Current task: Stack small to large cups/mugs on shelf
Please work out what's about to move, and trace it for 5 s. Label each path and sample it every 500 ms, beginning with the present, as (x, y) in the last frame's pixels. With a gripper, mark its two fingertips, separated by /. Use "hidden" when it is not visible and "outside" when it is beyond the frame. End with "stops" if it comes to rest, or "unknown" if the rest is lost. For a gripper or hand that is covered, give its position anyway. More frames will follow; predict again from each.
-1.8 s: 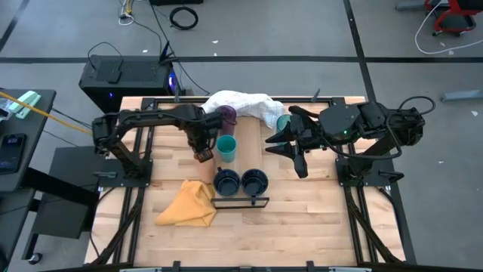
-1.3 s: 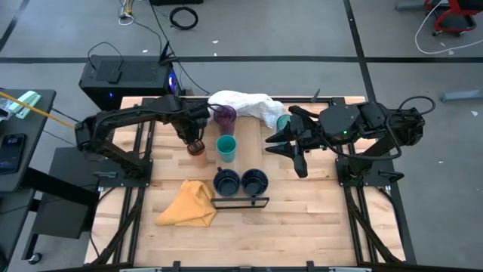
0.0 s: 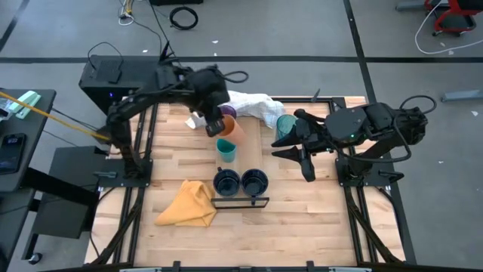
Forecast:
orange plastic cup: (230, 131) (248, 133) (259, 138) (259, 145) (257, 145) (252, 146) stops
robot's left gripper: (222, 117)/(222, 117) (240, 120)/(240, 120) (252, 125)/(252, 125) (253, 133)/(253, 133) (252, 131)/(252, 131) (250, 133)/(250, 133) (248, 132)/(248, 132) (248, 134)/(248, 134) (249, 138)/(249, 138) stops

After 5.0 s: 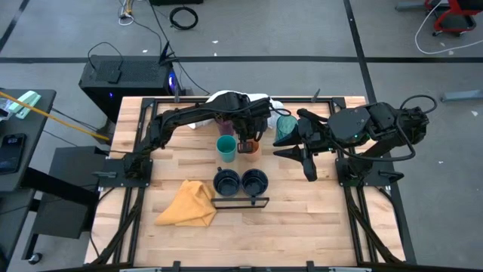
robot's left gripper: (250, 136)/(250, 137) (250, 135)/(250, 138) (250, 133)/(250, 139) (249, 133)/(249, 141) (255, 122)/(256, 132) (243, 57)/(242, 69) (249, 75)/(245, 88) (240, 93)/(240, 100) (212, 123)/(212, 128) (188, 126)/(187, 131) (185, 127)/(185, 132)
robot's right gripper: (274, 153)/(274, 146) (274, 153)/(274, 146) (274, 153)/(274, 146) (274, 153)/(274, 146) (275, 154)/(275, 146) (275, 154)/(275, 146) (278, 151)/(277, 143) (291, 148)/(291, 140) (292, 142)/(292, 135) (290, 136)/(291, 129) (276, 137)/(277, 131)

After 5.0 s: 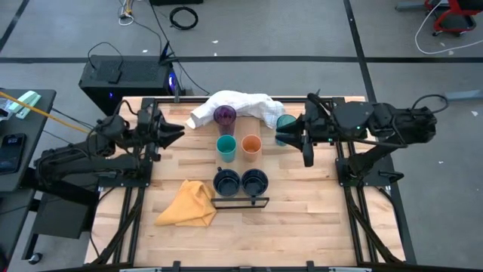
robot's left gripper: (185, 127)/(185, 132) (190, 136)/(190, 140) (180, 134)/(180, 138) (183, 144)/(182, 147) (187, 149)/(186, 152) (190, 155)/(189, 159) (189, 154)/(189, 158) stops
robot's right gripper: (276, 137)/(277, 131) (281, 133)/(281, 127) (281, 132)/(282, 126) (281, 130)/(282, 124) (281, 128)/(281, 122) (281, 128)/(282, 122) (278, 110)/(279, 106) (284, 94)/(284, 91) (270, 107)/(270, 101) (283, 114)/(284, 108) (282, 120)/(282, 115)

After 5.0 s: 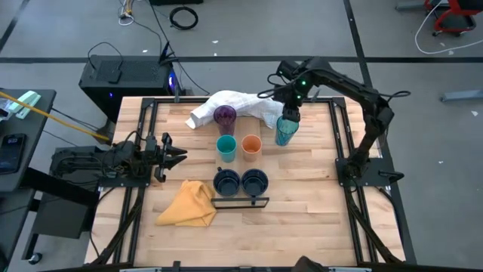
translucent teal tumbler: (286, 129) (286, 129) (286, 129) (287, 131) (286, 134) (283, 121) (281, 112) (276, 119) (271, 123) (267, 119) (262, 118)
robot's right gripper: (282, 120)/(282, 115) (283, 120)/(283, 115) (284, 119)/(284, 113) (288, 127)/(288, 121) (286, 125)/(286, 124) (284, 113)/(284, 113) (287, 107)/(287, 107) (281, 114)/(281, 113) (279, 116)/(279, 116) (275, 114)/(275, 114) (272, 112)/(272, 112)

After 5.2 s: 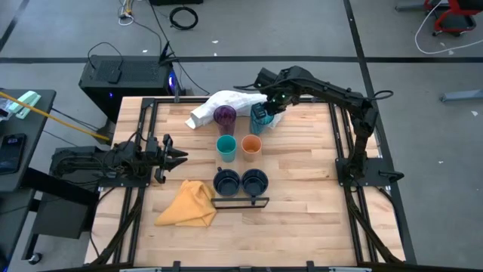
translucent teal tumbler: (260, 119) (257, 119) (255, 119) (253, 119) (252, 119) stops
robot's right gripper: (269, 114)/(269, 114) (263, 114)/(263, 114) (263, 114)/(263, 114) (261, 114)/(261, 114) (260, 114)/(260, 114) (259, 114)/(259, 114) (260, 117)/(260, 117) (257, 116)/(257, 116) (254, 116)/(257, 115) (252, 117)/(256, 115) (250, 118)/(256, 115)

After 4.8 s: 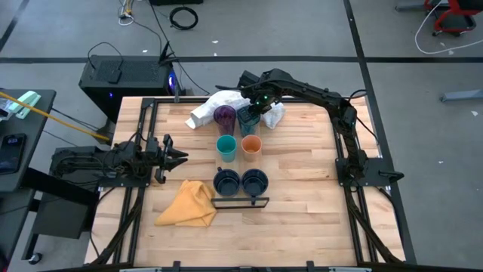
robot's right gripper: (250, 118)/(256, 115) (252, 116)/(258, 113) (254, 114)/(260, 111) (256, 105)/(263, 101) (283, 89)/(289, 85) (277, 121)/(279, 118) (289, 131)/(288, 129) (296, 137)/(296, 137) (296, 128)/(296, 128) (295, 128)/(295, 128) (288, 134)/(288, 134)

